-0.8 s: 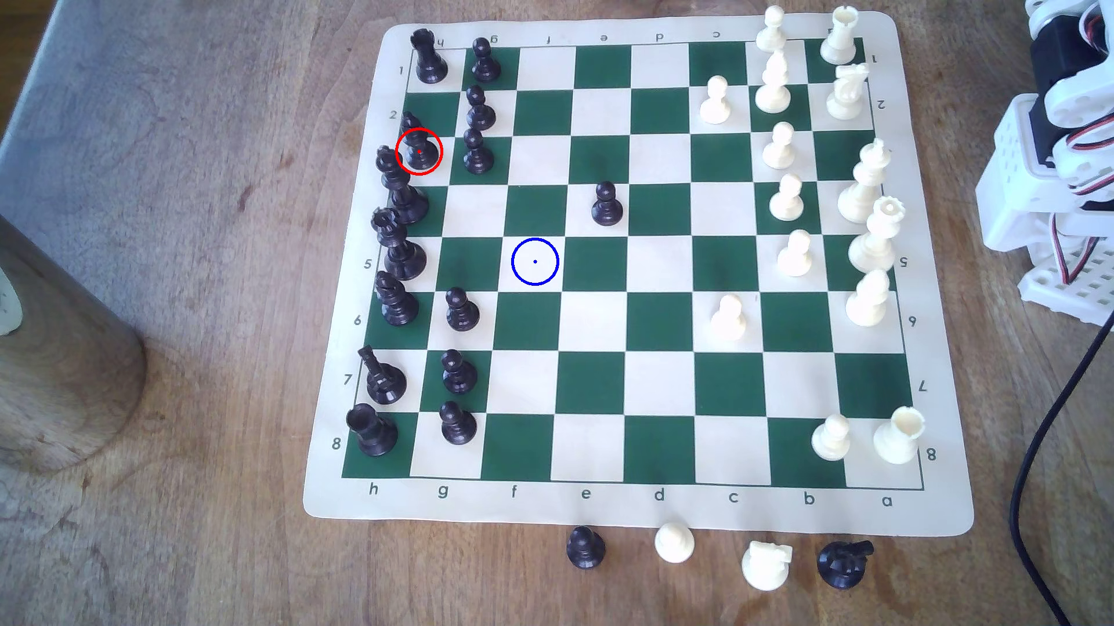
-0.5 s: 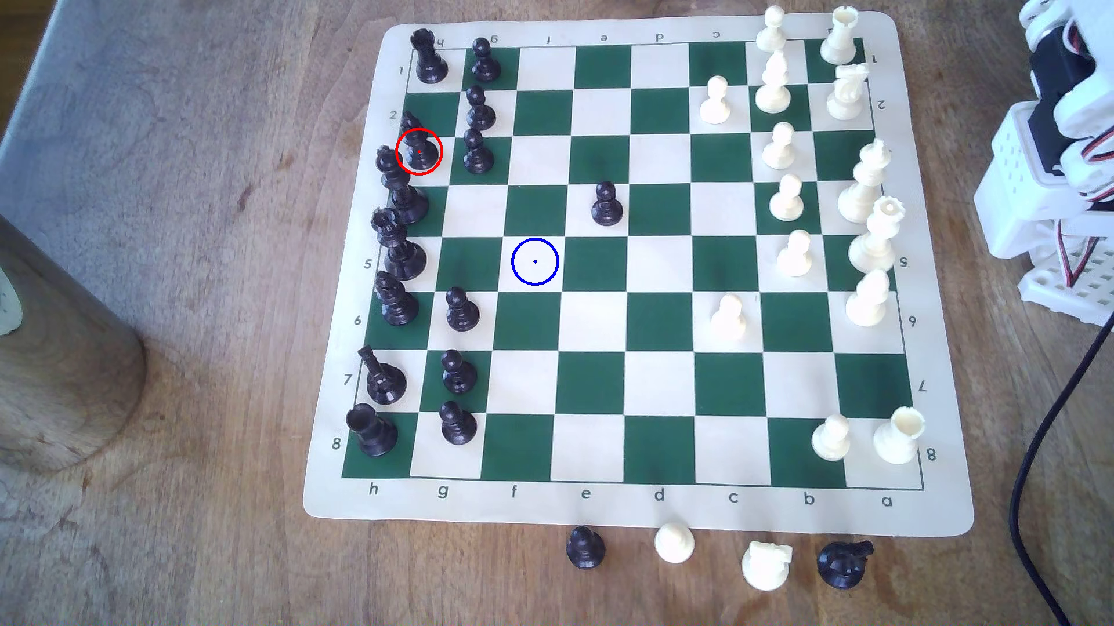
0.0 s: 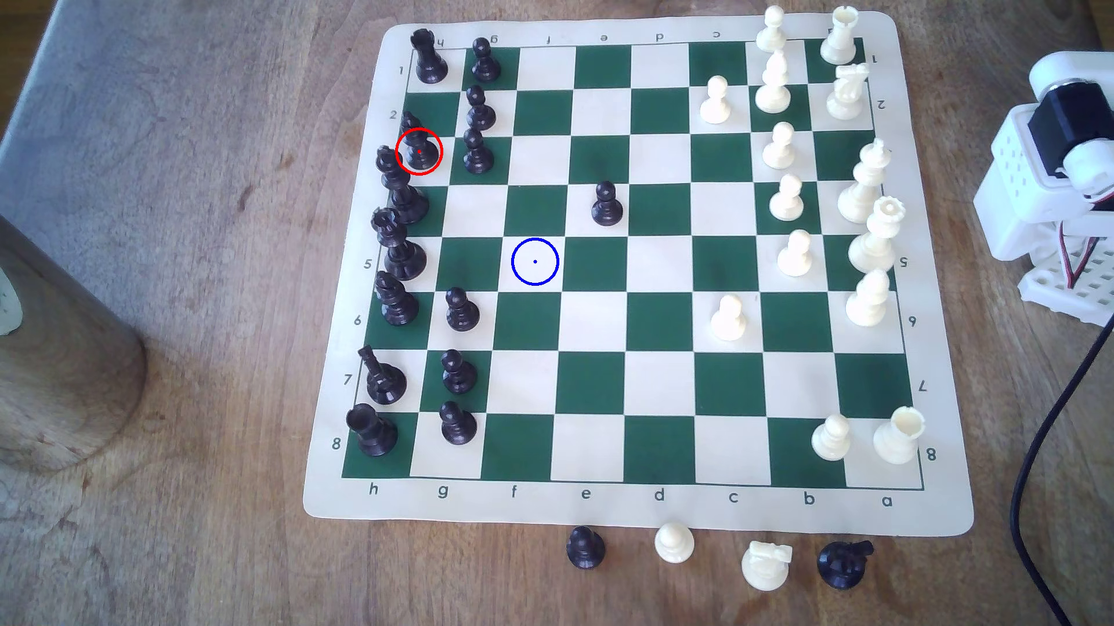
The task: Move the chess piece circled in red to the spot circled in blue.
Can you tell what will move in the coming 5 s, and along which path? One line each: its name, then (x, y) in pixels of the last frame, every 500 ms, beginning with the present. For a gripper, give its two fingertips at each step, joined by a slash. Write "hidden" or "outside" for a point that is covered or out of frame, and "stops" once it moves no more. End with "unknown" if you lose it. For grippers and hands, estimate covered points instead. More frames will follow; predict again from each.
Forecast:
gripper: outside outside outside (538, 34)/(541, 26) (441, 65)/(449, 51) (406, 71)/(427, 40) (393, 96)/(409, 71) (402, 120)/(417, 96) (406, 138)/(419, 117) (404, 143)/(417, 123) (396, 145)/(401, 137)

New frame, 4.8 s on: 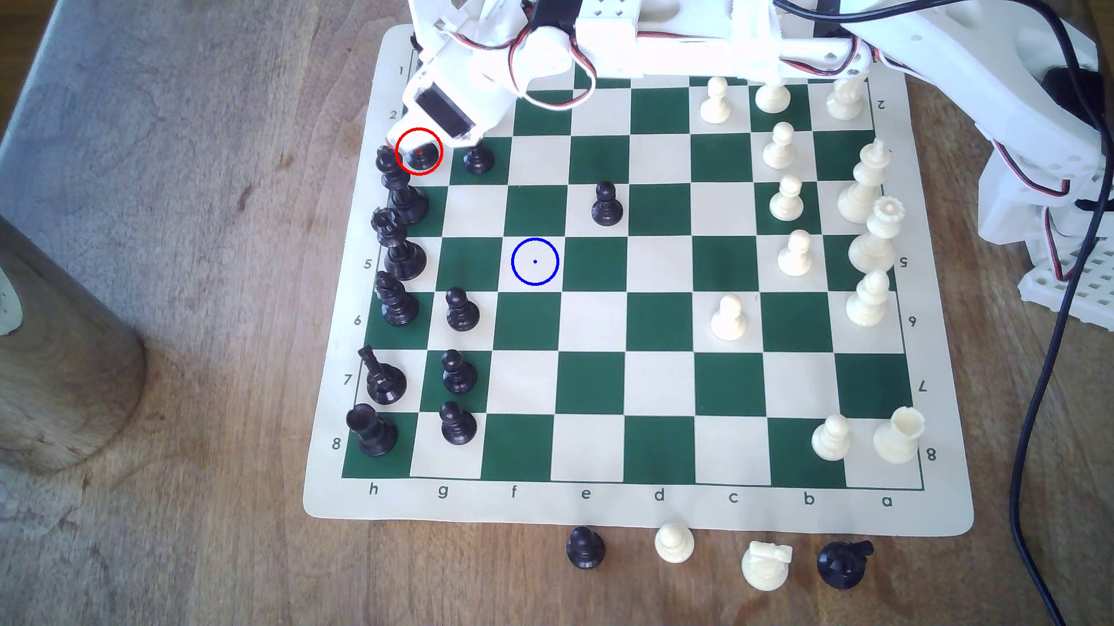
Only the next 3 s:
black chess bishop: (418, 144) (432, 143) (447, 142) (461, 141) (512, 188) (517, 214) (527, 243)
gripper: (396, 146)/(405, 132) (396, 144)/(401, 136) (374, 35)/(380, 27) (433, 131)/(438, 122) (485, 183)/(489, 174) (489, 217)/(492, 207) (497, 249)/(500, 239)

